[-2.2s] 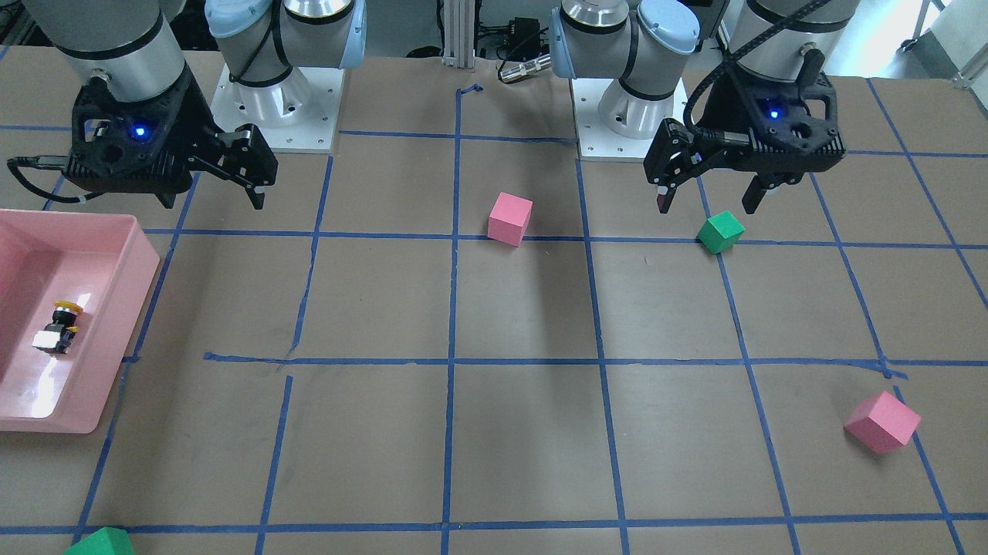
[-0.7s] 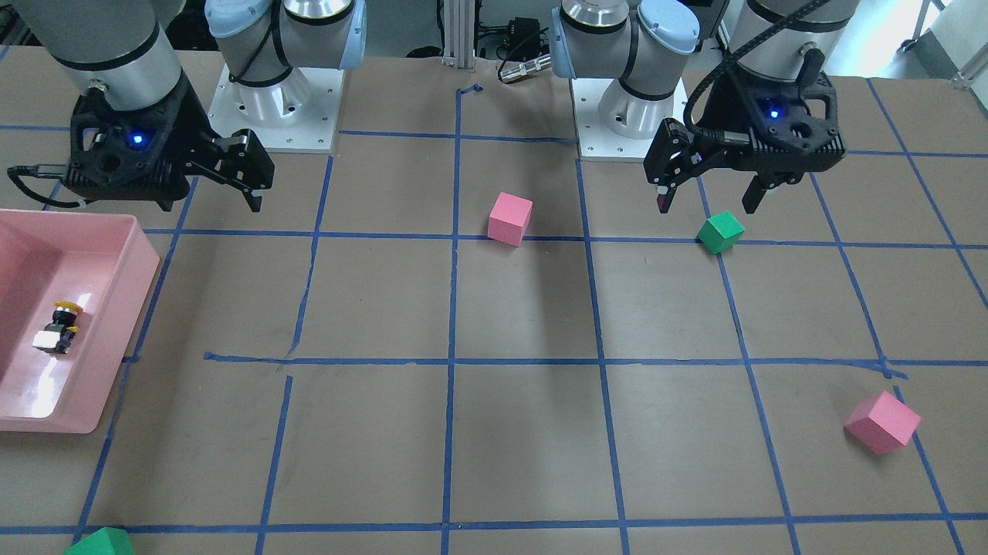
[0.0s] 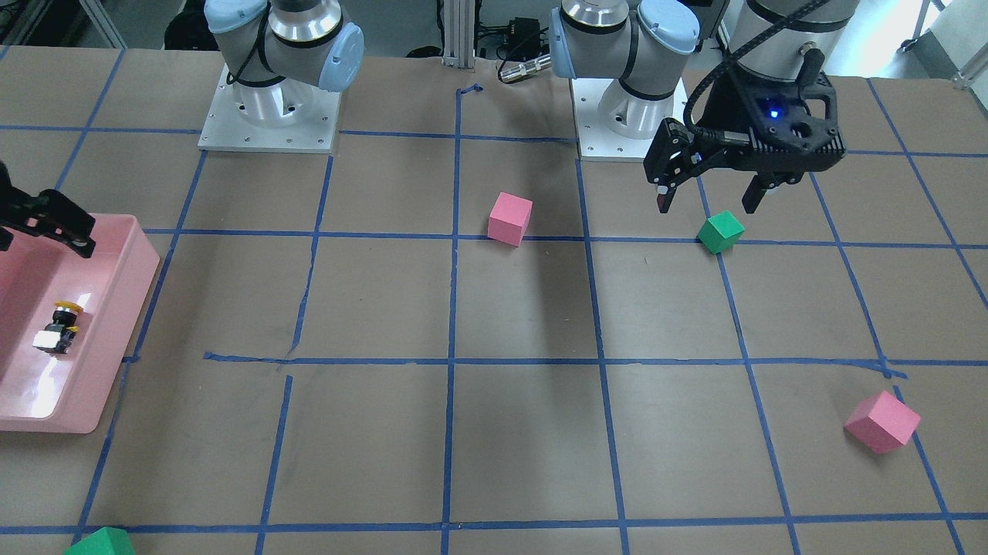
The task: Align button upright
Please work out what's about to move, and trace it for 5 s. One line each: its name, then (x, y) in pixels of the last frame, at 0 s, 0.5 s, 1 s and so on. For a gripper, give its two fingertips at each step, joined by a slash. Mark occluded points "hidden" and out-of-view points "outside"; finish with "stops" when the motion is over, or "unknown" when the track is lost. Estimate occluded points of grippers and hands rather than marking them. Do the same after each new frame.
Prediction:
yellow-capped push button: (57, 328) (57, 328) (57, 328) (57, 328) (57, 328) (57, 328) (48, 326) (31, 321) (14, 315) (3, 310) hidden
robot's right gripper: (100, 246)/(24, 240) (28, 276)/outside (53, 311)/outside (71, 308)/(15, 291) (75, 325)/(20, 307) (80, 333)/(27, 316) (86, 334)/(39, 319) (66, 331)/(42, 323) (36, 322)/(11, 313) (11, 322)/outside (148, 352)/(115, 349)

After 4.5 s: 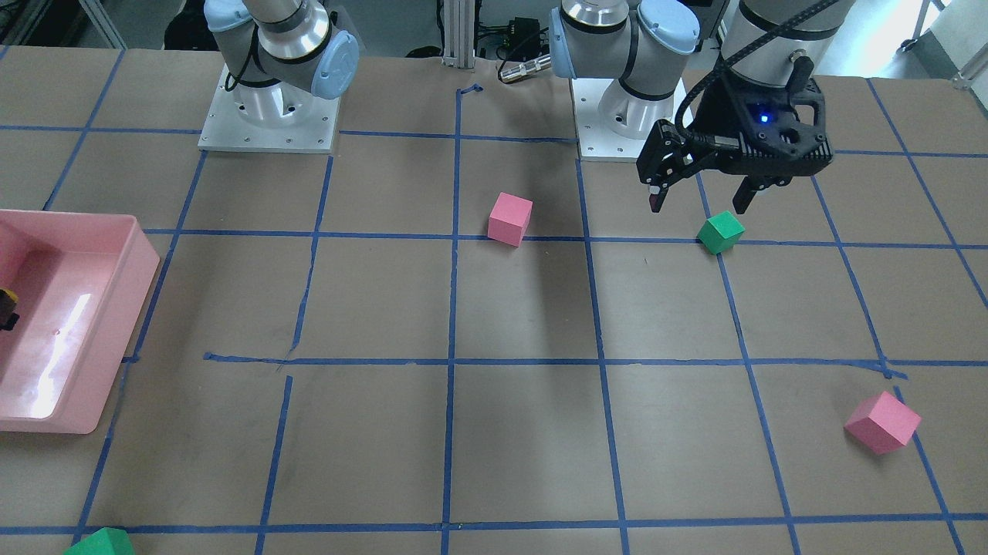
yellow-capped push button: (3, 310) hidden hidden hidden hidden hidden hidden (469, 415) stops
robot's left gripper: (736, 203)/(657, 205) (736, 203)/(657, 205) (739, 201)/(660, 204) (740, 220)/(660, 223) (712, 280)/(641, 283) (682, 293)/(619, 297) (659, 283)/(601, 286) (669, 297)/(609, 300) (662, 308)/(601, 309) (642, 310)/(586, 309) (609, 327)/(553, 326)
robot's right gripper: (11, 322)/outside (143, 351)/(110, 348) (324, 397)/(295, 393) (440, 414)/(414, 410) (471, 416)/(446, 413) (477, 415)/(452, 412) (482, 411)/(453, 411) (491, 398)/(432, 400) (426, 346)/(359, 357) (336, 253)/(260, 264) (303, 220)/(224, 231)

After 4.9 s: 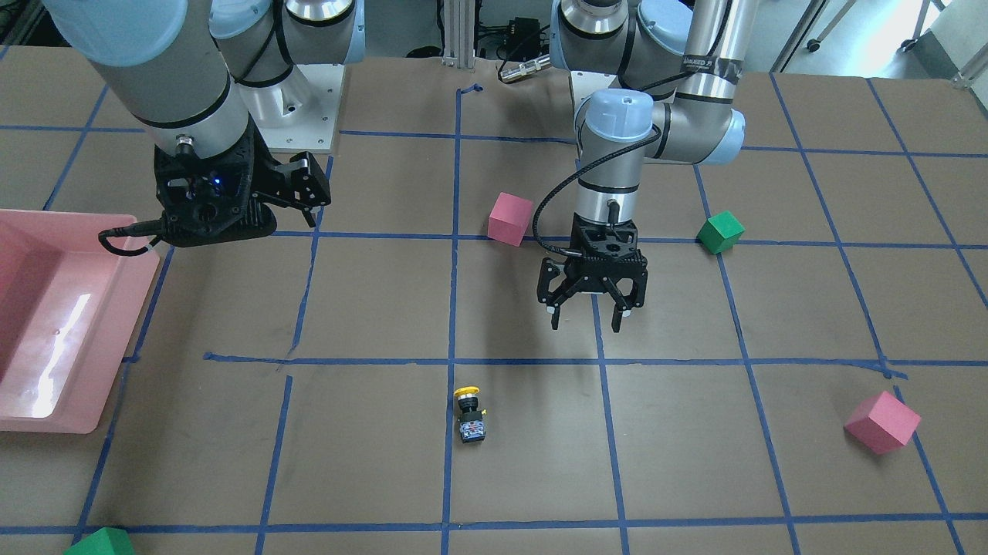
yellow-capped push button: (469, 415) (469, 415) (469, 415) (469, 415) (469, 415) (469, 415) (474, 416) (485, 406) (503, 383) (498, 350) (477, 339)
robot's left gripper: (618, 322)/(562, 321) (577, 351)/(521, 350) (521, 381)/(465, 383) (504, 388)/(450, 392) (496, 392)/(452, 393) (486, 395)/(461, 395) (485, 395)/(460, 394) (508, 391)/(480, 391) (526, 356)/(499, 356) (505, 315)/(479, 318) (456, 303)/(435, 316)
robot's right gripper: (310, 220)/(232, 231) (275, 216)/(192, 222) (262, 189)/(176, 196) (262, 174)/(178, 192) (281, 180)/(198, 188) (286, 185)/(204, 189) stops

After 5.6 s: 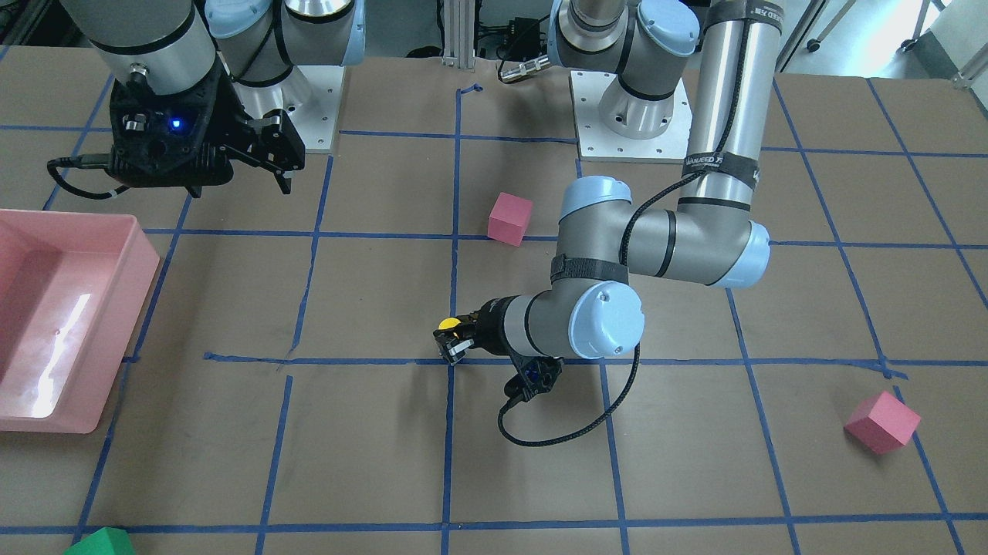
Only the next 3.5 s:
robot's left gripper: (459, 319)/(441, 333) (473, 312)/(436, 341) (532, 316)/(483, 342) (655, 276)/(589, 284) (702, 201)/(625, 202) (704, 195)/(623, 194) (698, 219)/(619, 218) (697, 220)/(618, 219)

